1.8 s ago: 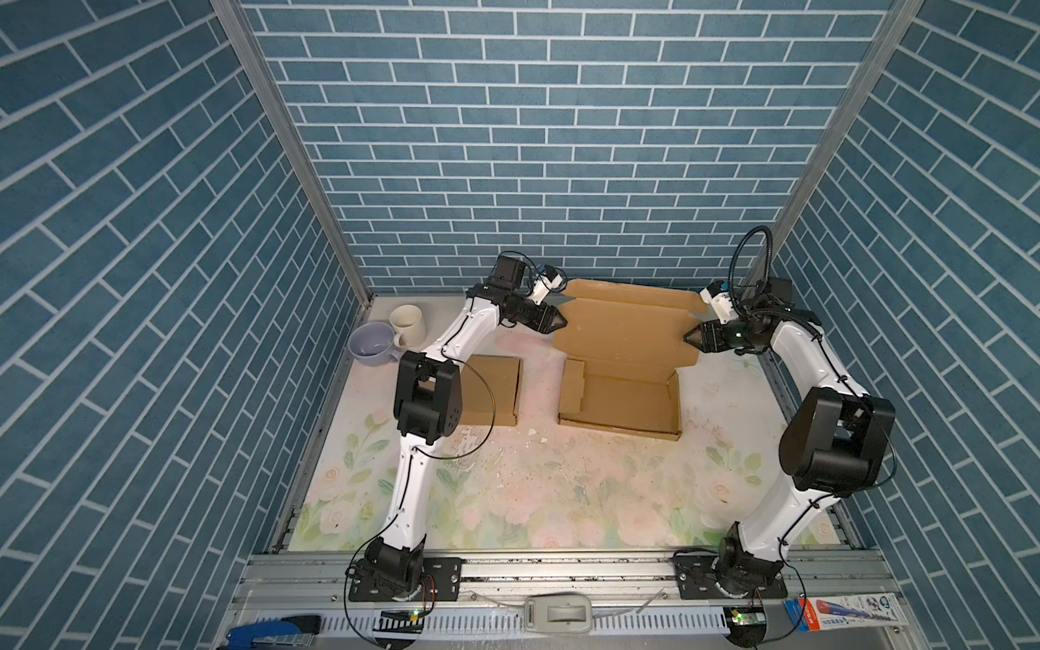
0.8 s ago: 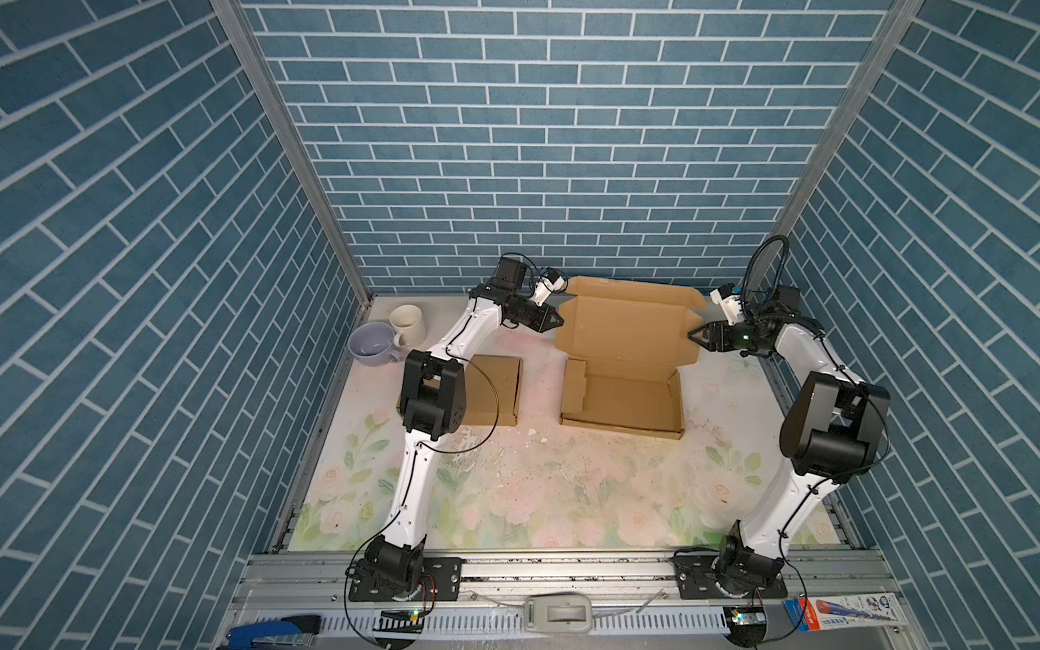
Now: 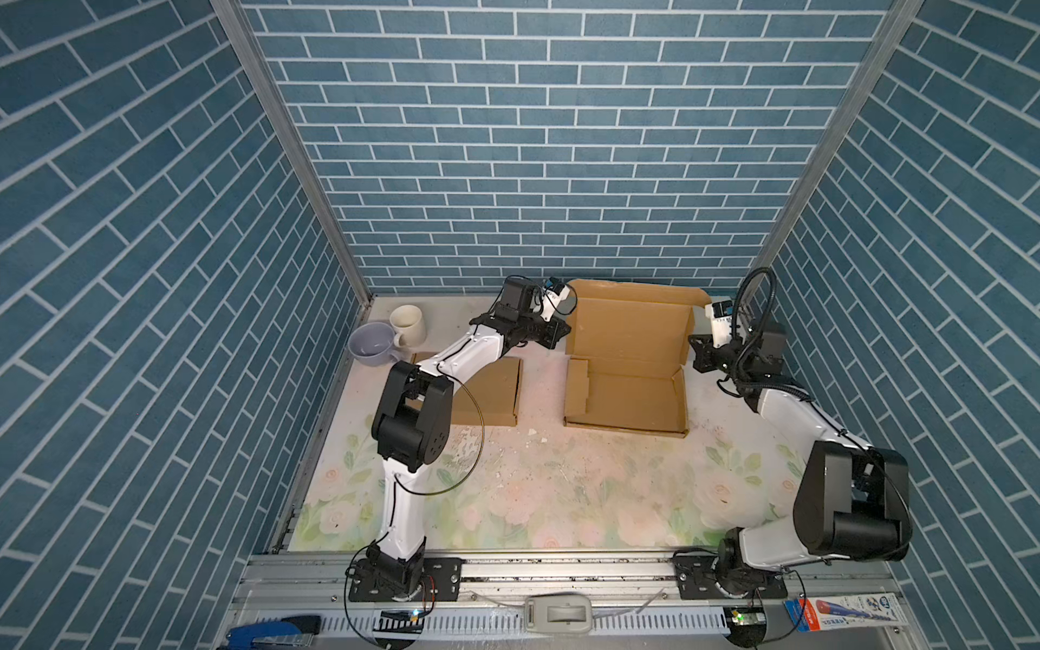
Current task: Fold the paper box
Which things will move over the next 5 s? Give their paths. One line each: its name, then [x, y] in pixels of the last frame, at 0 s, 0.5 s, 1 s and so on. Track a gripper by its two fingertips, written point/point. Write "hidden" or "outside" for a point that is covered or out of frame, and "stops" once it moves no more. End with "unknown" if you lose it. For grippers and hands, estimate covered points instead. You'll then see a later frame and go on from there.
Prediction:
brown cardboard box with lid: [629, 359] [629, 372] [630, 381] [634, 383] [637, 382] [637, 382] [637, 382] [637, 388] [627, 402] [614, 407] [610, 410]
robot's left gripper: [570, 329]/[570, 329] [577, 349]/[577, 349] [575, 357]/[575, 358] [578, 371]/[578, 372] [575, 377]/[576, 378] [575, 380]/[575, 380] [575, 380]/[575, 380] [575, 375]/[575, 375] [564, 381]/[572, 386] [519, 365]/[532, 370] [563, 351]/[575, 358]
robot's right gripper: [689, 338]/[689, 337] [680, 363]/[681, 363] [683, 367]/[683, 367] [684, 377]/[685, 377] [678, 378]/[695, 377] [673, 347]/[696, 334] [642, 343]/[652, 328] [642, 351]/[642, 351] [639, 368]/[640, 368] [622, 398]/[622, 397] [616, 433]/[621, 415]

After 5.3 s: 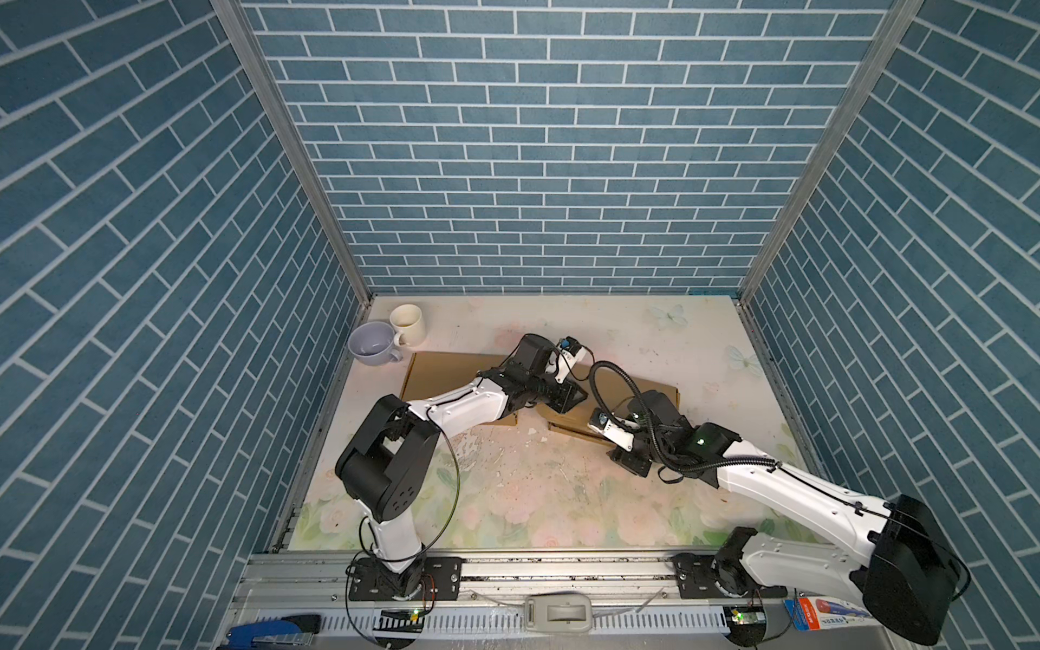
brown cardboard box with lid: [609, 411] [614, 413] [616, 413] [610, 415] [604, 415] [602, 411] [599, 401] [596, 393] [595, 390] stops
robot's left gripper: [579, 391]/[587, 396] [570, 403]/[581, 410] [553, 364]/[573, 372] [553, 387]/[571, 391] [554, 385]/[558, 385] [547, 385]/[557, 384] [553, 366]/[574, 383] [587, 389]/[593, 427] [586, 388]/[586, 410] [584, 386]/[584, 401] [590, 387]/[591, 403]
robot's right gripper: [610, 454]/[619, 431] [626, 430]/[645, 420] [664, 409]/[690, 419] [655, 419]/[680, 435] [652, 416]/[671, 441] [645, 411]/[654, 431] [653, 391]/[656, 408] [646, 393]/[647, 412] [645, 392]/[646, 410] [667, 367]/[673, 393] [664, 377]/[688, 382]

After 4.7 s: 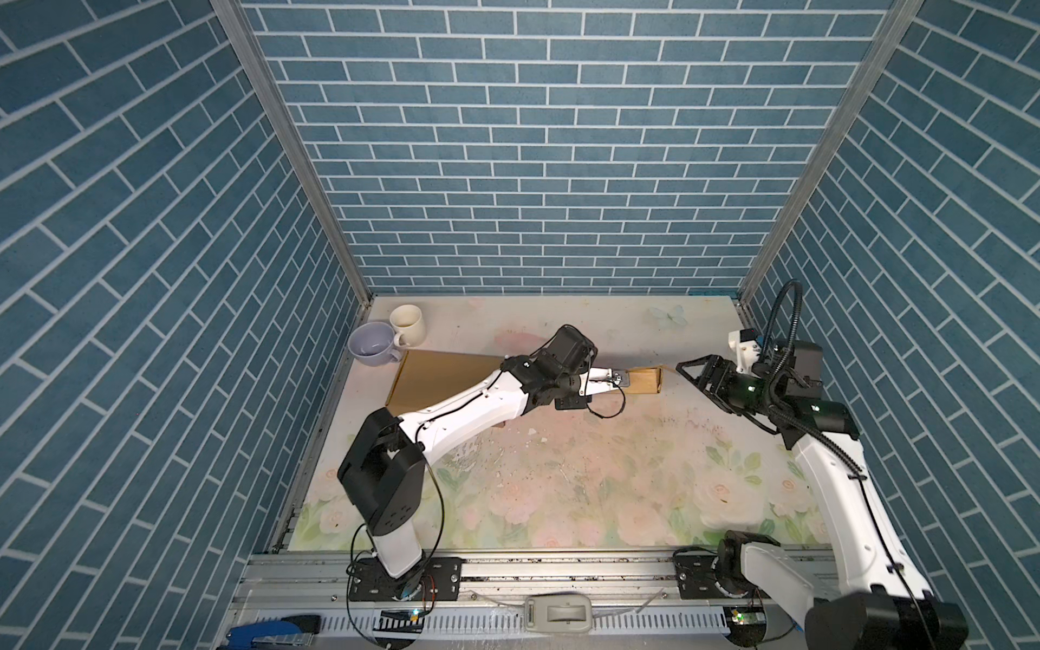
robot's right gripper: [678, 367]/[695, 382] [658, 383]/[681, 386] [661, 385]/[676, 386] [667, 375]/[685, 374] [670, 377]/[675, 376] [668, 374]/[669, 374] stops

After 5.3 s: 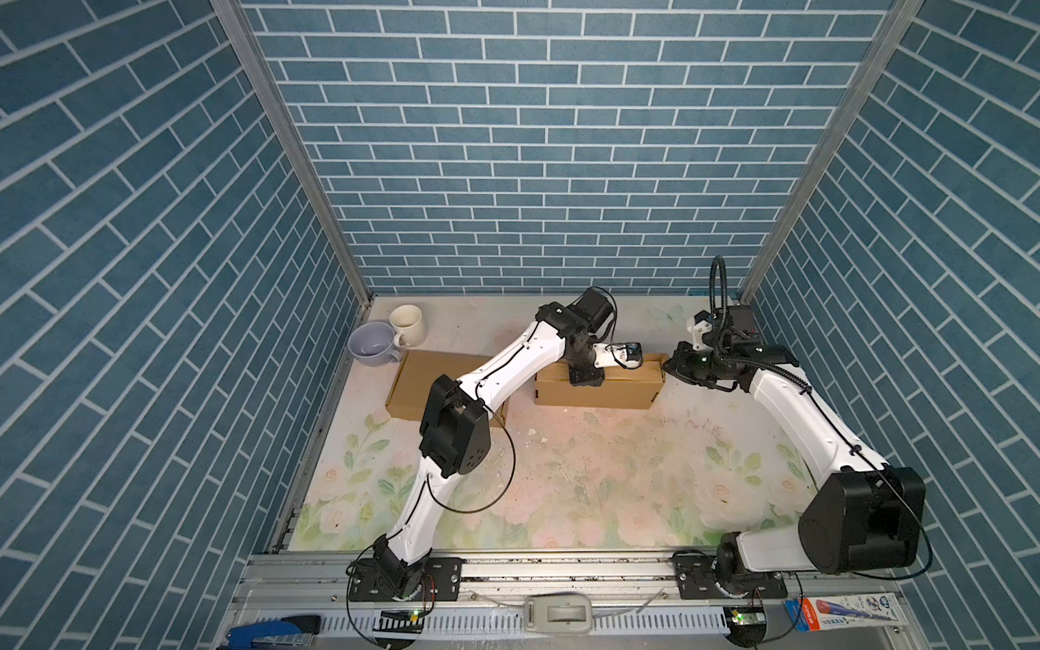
robot's left gripper: [597, 372]/[598, 385] [597, 372]/[598, 384] [596, 364]/[598, 385] [589, 350]/[594, 377] [527, 328]/[541, 344] [528, 344]/[537, 352] [529, 354]/[537, 361] [534, 360]/[534, 360] [539, 357]/[539, 357] stops

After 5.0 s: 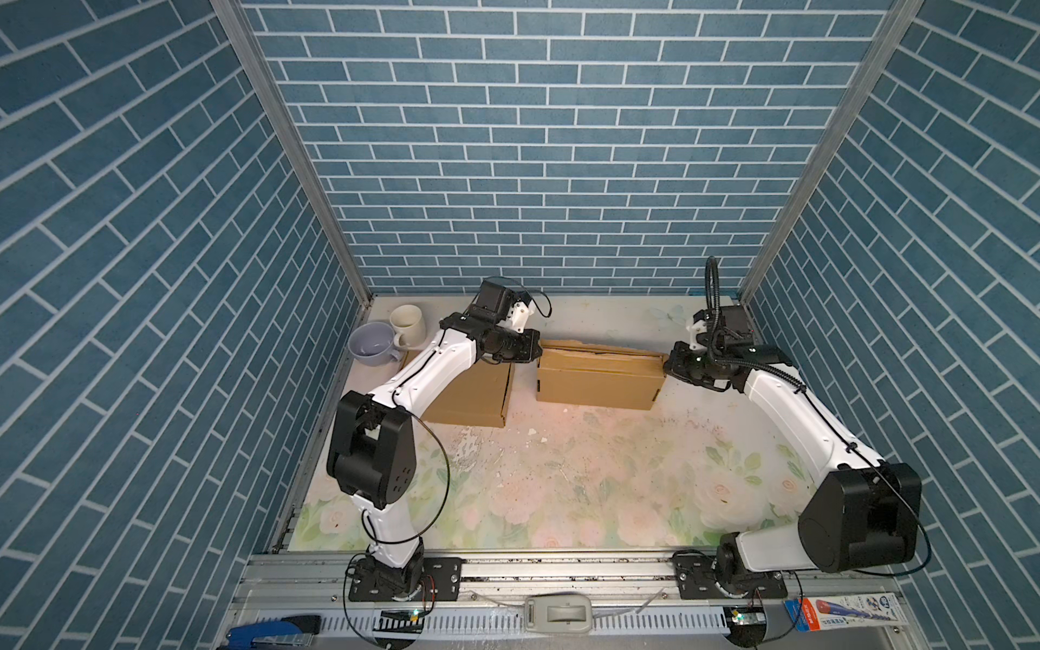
robot's left gripper: [540, 353]/[540, 353] [539, 352]/[539, 352] [538, 351]/[539, 351] [539, 351]/[539, 351] [540, 350]/[541, 350] [527, 348]/[539, 348] [527, 328]/[542, 325] [532, 354]/[545, 352] stops
robot's right gripper: [665, 367]/[665, 367] [662, 367]/[674, 371] [636, 366]/[667, 345] [611, 378]/[624, 342] [607, 367]/[611, 351] [605, 365]/[610, 350] [603, 366]/[609, 349] [602, 373]/[610, 352] [643, 336]/[666, 326] [653, 349]/[671, 353] [651, 360]/[661, 364]

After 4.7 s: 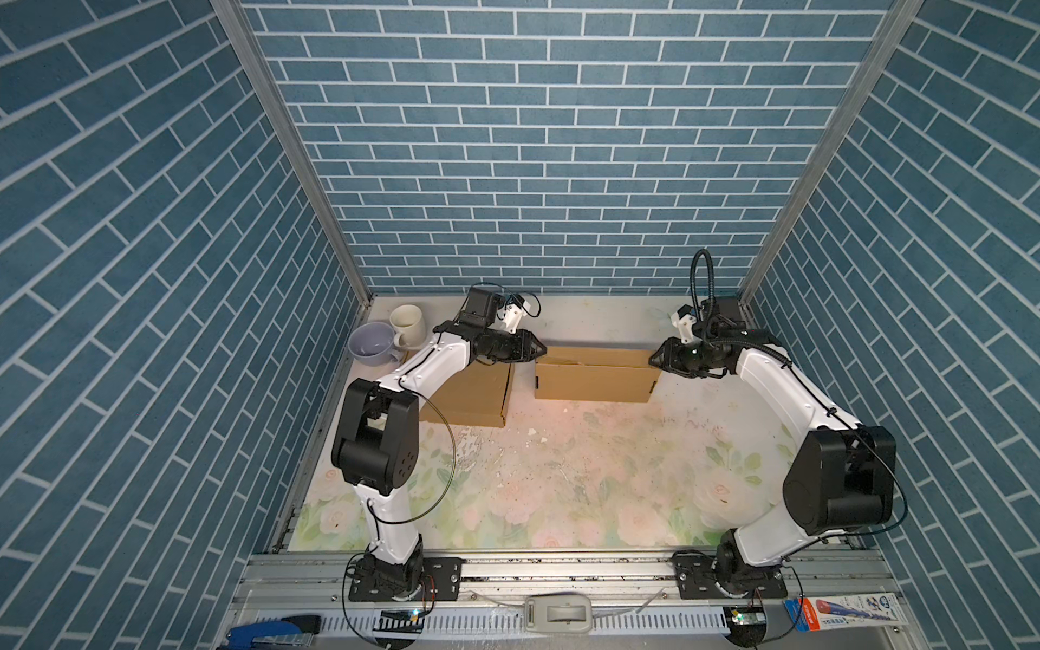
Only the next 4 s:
brown cardboard box with lid: [596, 374] [596, 375] [596, 380] [593, 404] [590, 421] stops
robot's left gripper: [534, 353]/[544, 352] [533, 353]/[545, 353] [534, 364]/[546, 364] [525, 410]/[543, 410] [492, 373]/[520, 383] [405, 406]/[440, 406] [418, 386]/[451, 389] [405, 381]/[444, 381] unknown
robot's right gripper: [651, 363]/[662, 366] [651, 362]/[661, 365] [651, 373]/[665, 377] [646, 398]/[666, 407] [683, 366]/[712, 373] [707, 389]/[739, 397] [698, 387]/[729, 391] [700, 385]/[732, 390] unknown

